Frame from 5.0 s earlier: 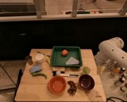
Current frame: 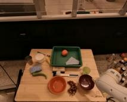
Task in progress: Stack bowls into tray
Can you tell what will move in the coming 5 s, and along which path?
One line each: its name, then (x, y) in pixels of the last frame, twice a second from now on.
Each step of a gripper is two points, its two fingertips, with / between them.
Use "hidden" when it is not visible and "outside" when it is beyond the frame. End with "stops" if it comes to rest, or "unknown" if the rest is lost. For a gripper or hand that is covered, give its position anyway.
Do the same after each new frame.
robot's right gripper: (105, 95)/(94, 80) (104, 96)/(94, 82) (102, 94)/(96, 86) (104, 98)/(94, 83) (104, 99)/(94, 84) (104, 99)/(94, 86) (103, 101)/(92, 86) (102, 101)/(91, 86) (101, 101)/(90, 87) (100, 101)/(91, 88) (100, 101)/(90, 88)

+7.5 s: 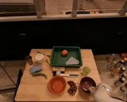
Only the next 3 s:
robot's right gripper: (99, 101)/(90, 89) (99, 101)/(89, 89) (98, 101)/(90, 89) outside/(89, 88) (100, 101)/(89, 87) (100, 101)/(89, 87) (97, 97)/(91, 89)

